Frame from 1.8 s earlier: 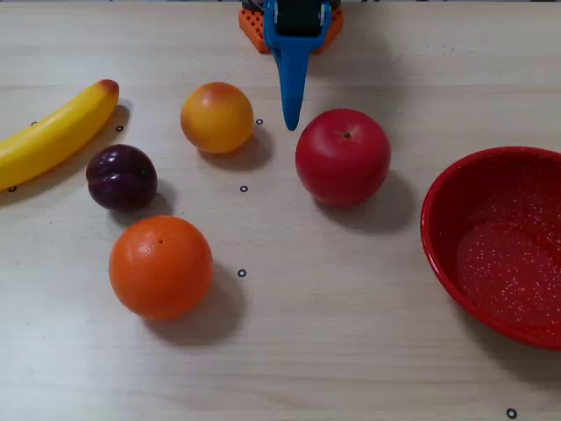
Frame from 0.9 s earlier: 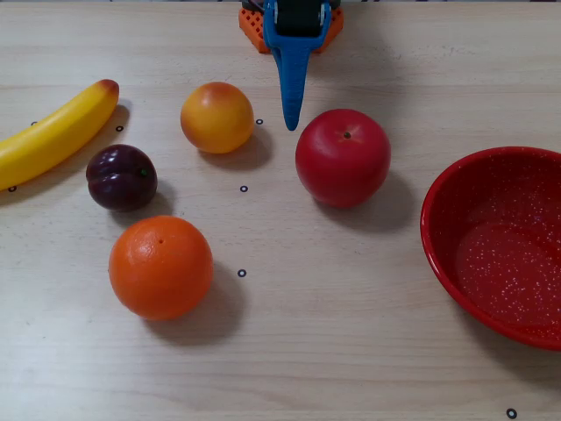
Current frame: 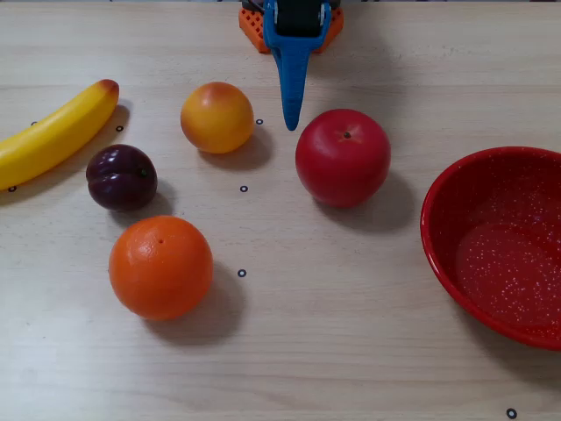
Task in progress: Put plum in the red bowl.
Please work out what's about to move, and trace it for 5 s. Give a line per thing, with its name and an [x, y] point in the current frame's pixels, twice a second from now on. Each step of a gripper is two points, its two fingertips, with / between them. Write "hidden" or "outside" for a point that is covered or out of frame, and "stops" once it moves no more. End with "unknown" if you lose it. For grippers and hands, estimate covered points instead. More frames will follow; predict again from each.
blue robot gripper: [291, 124]/[292, 129] [291, 124]/[292, 129] [291, 124]/[292, 129] [290, 121]/[290, 126] [287, 84]/[287, 88] [253, 60]/[253, 64] [213, 50]/[211, 57] [177, 70]/[173, 91] [142, 91]/[135, 125] [112, 108]/[103, 160] [115, 110]/[115, 178]

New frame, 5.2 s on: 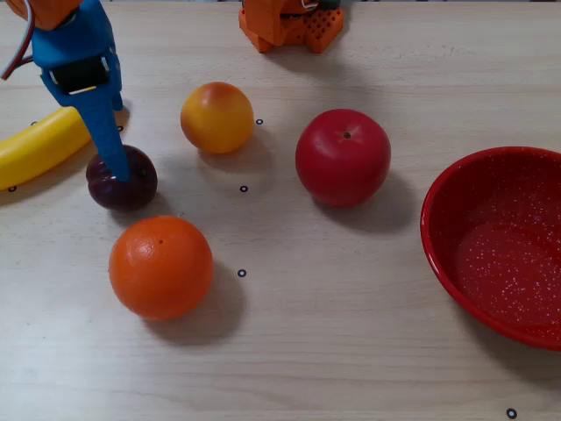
dark purple plum: [122, 178] [122, 178] [122, 178] [122, 177] [121, 177] [120, 179] [124, 176] [126, 160] [113, 126] [126, 67] [348, 50]
blue robot gripper: [119, 110]/[124, 180] [123, 113]/[133, 184] [122, 121]/[132, 192] [121, 129]/[131, 201] [121, 135]/[130, 207] [121, 140]/[131, 212] [127, 147]/[138, 217] [126, 139]/[134, 206] [114, 103]/[120, 175] [120, 58]/[135, 116] [309, 58]/[389, 86]

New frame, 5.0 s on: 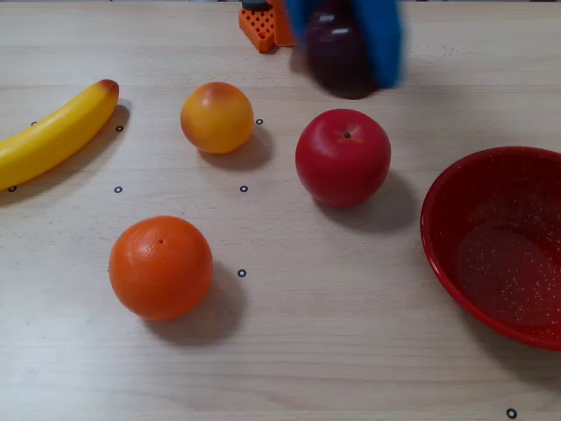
dark purple plum: [348, 50] [517, 71] [515, 186] [531, 215] [547, 245] [538, 259] [522, 256] [507, 252] [491, 253] [483, 257] [485, 261]
blue robot gripper: [309, 58]/[389, 86] [469, 99]/[559, 84] [470, 195]/[559, 218] [477, 213]/[559, 227] [483, 231]/[559, 237] [488, 188]/[559, 167] [475, 116]/[528, 101] outside outside outside [296, 40]/[298, 44]

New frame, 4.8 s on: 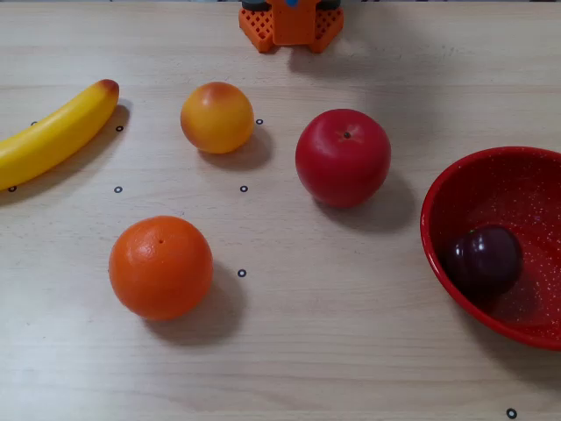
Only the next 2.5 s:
blue robot gripper: [290, 1]/[292, 4] [306, 99]/[308, 103] [303, 113]/[304, 118] [301, 124]/[302, 129] stops

